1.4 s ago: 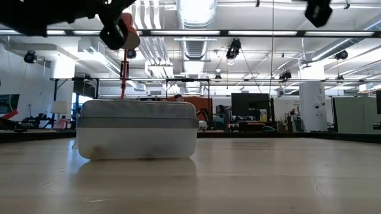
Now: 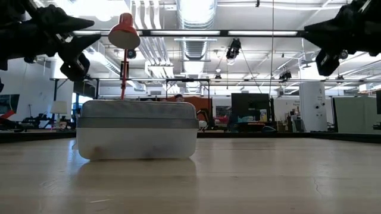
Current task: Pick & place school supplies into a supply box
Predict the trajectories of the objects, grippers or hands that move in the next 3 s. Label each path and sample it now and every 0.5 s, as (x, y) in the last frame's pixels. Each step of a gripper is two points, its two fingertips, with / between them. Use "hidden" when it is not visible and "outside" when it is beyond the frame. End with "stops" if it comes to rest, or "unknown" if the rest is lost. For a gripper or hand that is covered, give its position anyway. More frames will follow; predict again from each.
robot's left gripper: (102, 44)/(97, 35) (104, 60)/(99, 51) (104, 75)/(100, 67) (103, 90)/(99, 82) (101, 102)/(98, 95) (99, 108)/(96, 102) (99, 108)/(96, 101)
robot's right gripper: (303, 30)/(301, 34) (299, 62)/(297, 65) (298, 66)/(297, 69) stops

